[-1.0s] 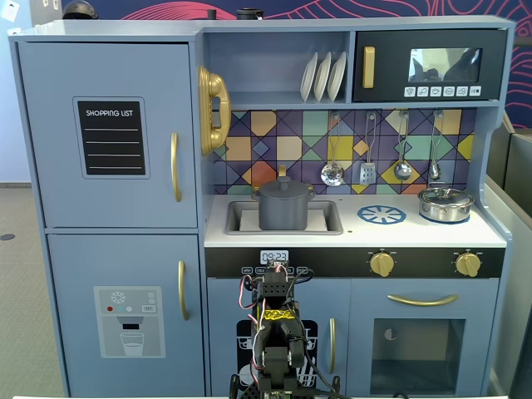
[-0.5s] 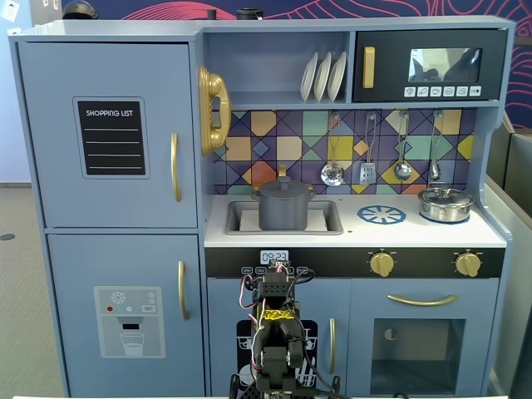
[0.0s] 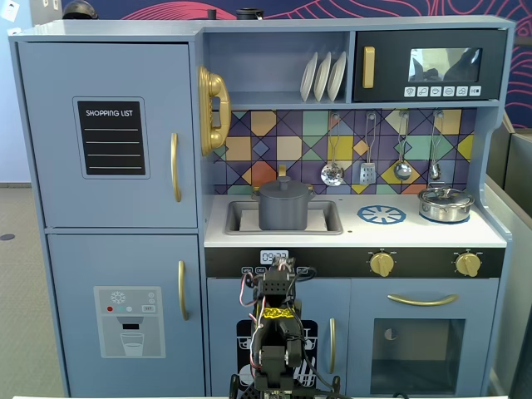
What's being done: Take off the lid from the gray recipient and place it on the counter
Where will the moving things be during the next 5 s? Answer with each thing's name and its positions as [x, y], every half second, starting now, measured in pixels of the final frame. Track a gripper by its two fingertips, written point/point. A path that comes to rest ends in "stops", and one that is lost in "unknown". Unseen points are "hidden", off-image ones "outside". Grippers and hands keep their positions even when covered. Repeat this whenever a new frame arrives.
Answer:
gray round lid: [283, 188] [283, 188] [283, 188] [283, 188] [283, 188] [285, 175] [352, 185] [370, 211] [370, 224] stops
black robot gripper: [276, 286]/[284, 286] [275, 223]/[289, 223] [274, 183]/[292, 183] [275, 182]/[292, 182] [278, 181]/[289, 181] [281, 169]/[289, 169] [347, 178]/[355, 180] [364, 204]/[372, 205] [365, 215]/[374, 217] [363, 218]/[378, 222] [361, 213]/[380, 218]

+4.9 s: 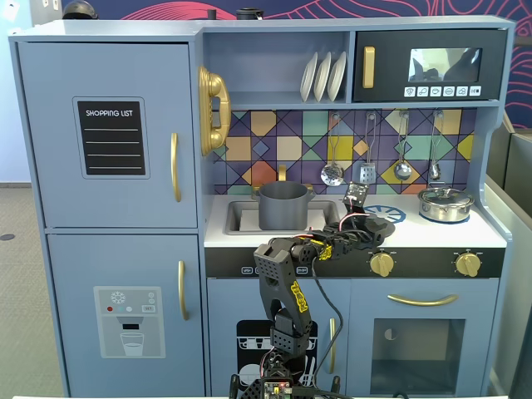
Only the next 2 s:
black robot gripper: [364, 219]/[384, 224] [348, 190]/[364, 195] [323, 226]/[336, 229] [298, 262]/[308, 263] [278, 290]/[285, 290]

